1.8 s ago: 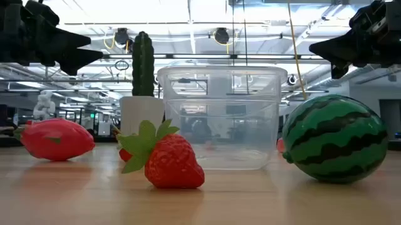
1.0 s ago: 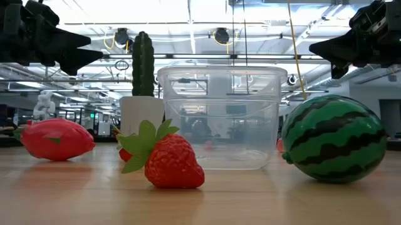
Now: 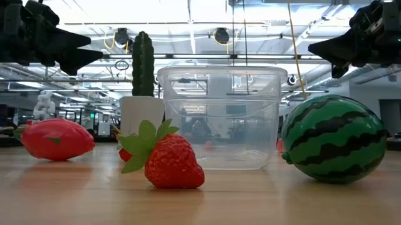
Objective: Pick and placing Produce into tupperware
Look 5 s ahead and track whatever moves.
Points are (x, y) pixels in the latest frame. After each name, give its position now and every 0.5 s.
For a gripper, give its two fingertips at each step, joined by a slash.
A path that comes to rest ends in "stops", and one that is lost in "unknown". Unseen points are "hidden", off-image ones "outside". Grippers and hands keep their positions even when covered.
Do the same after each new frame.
robot's left gripper: (103, 54)/(91, 41) (105, 56)/(97, 44) (96, 16)/outside (107, 23)/outside (93, 32)/outside (49, 63)/(52, 30) (52, 84)/(49, 52) (62, 97)/(55, 75) (67, 104)/(62, 86) (56, 141)/(46, 135) (66, 154)/(56, 153)
robot's right gripper: (308, 59)/(308, 59) outside outside outside outside outside outside outside stops

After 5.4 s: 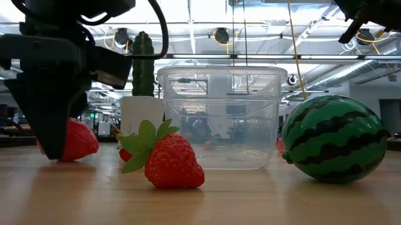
pink toy dragon fruit: (66, 139) (69, 140) (90, 100) (112, 61) (152, 35) (199, 28) (218, 60) (219, 89) (215, 96) (212, 103) (215, 106)
robot's left gripper: (69, 162)/(61, 162) (75, 160)/(71, 158) (82, 150)/(82, 142) (95, 99)/(100, 77) (165, 41)/(171, 18) (201, 52)/(213, 25) (212, 91)/(231, 72) (208, 110)/(232, 97) (205, 118)/(232, 109) (200, 123)/(229, 117) (206, 127)/(236, 121)
robot's right gripper: outside outside outside outside outside outside outside (320, 0)/(320, 0) stops

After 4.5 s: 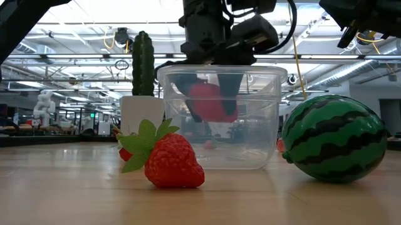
pink toy dragon fruit: (212, 103) (215, 106) (217, 114) (220, 137) (225, 137) (227, 137) (236, 137) stops
robot's left gripper: (200, 123)/(229, 117) (206, 127)/(236, 121) (206, 127)/(236, 121) (203, 125)/(242, 116) (143, 29)/(177, 14) (104, 50)/(102, 33) (105, 119)/(76, 127) (148, 114)/(139, 116) (139, 129)/(133, 135) (148, 133)/(144, 142) (144, 147)/(143, 155)
robot's right gripper: (319, 2)/(319, 2) (319, 2)/(319, 2) (319, 2)/(319, 2) (319, 2)/(319, 2) (318, 4)/(318, 4) (320, 2)/(320, 2) outside outside outside stops

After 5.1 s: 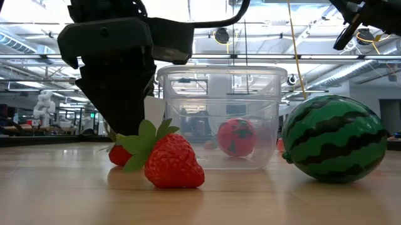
red toy strawberry: (123, 152) (117, 153) (118, 154) (118, 154) (118, 154) (118, 153) (121, 152) (126, 120) (133, 66) (140, 13) (182, 18)
robot's left gripper: (143, 148)/(143, 155) (134, 153)/(130, 158) (138, 151)/(136, 157) (137, 151)/(137, 157) (129, 153)/(128, 159) (128, 153)/(129, 158) (128, 154)/(129, 157) (126, 155)/(129, 157) (123, 108)/(126, 101) (133, 21)/outside (209, 4)/outside

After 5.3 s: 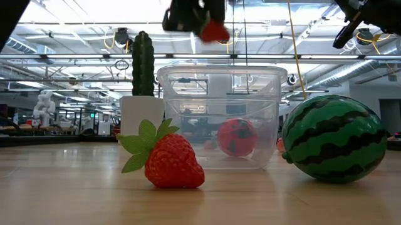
red toy strawberry: (212, 31) (212, 81) (216, 102) (205, 108) (201, 110) (203, 110) (205, 110) (195, 140) stops
robot's left gripper: (209, 48)/(221, 29) (204, 92)/(221, 81) (209, 109)/(227, 101) (192, 114)/(211, 110) (196, 114)/(215, 109) (197, 114)/(216, 110) (198, 115)/(217, 110) (196, 115)/(220, 109) (202, 69)/(231, 51) (127, 4)/outside (54, 23)/(86, 18)

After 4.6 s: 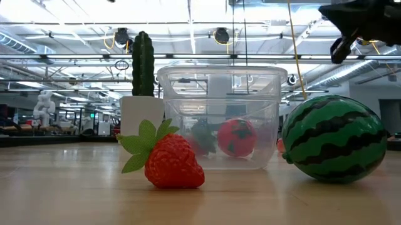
robot's left gripper: (112, 5)/outside (52, 26)/(85, 21) (53, 25)/(86, 20) (54, 25)/(87, 20) (61, 28)/(96, 23) (79, 32)/(114, 25) (82, 31)/(116, 23) (82, 31)/(117, 22) (83, 31)/(117, 22) (83, 31)/(117, 22) (85, 29)/(120, 19)
robot's right gripper: (319, 9)/(319, 9) (305, 10)/(305, 10) (264, 46)/(264, 46) (259, 54)/(259, 54) (258, 79)/(258, 79) (236, 76)/(236, 76) (227, 100)/(227, 100) (229, 102)/(229, 102) (227, 100)/(227, 100) (226, 100)/(222, 100) (230, 100)/(220, 100)

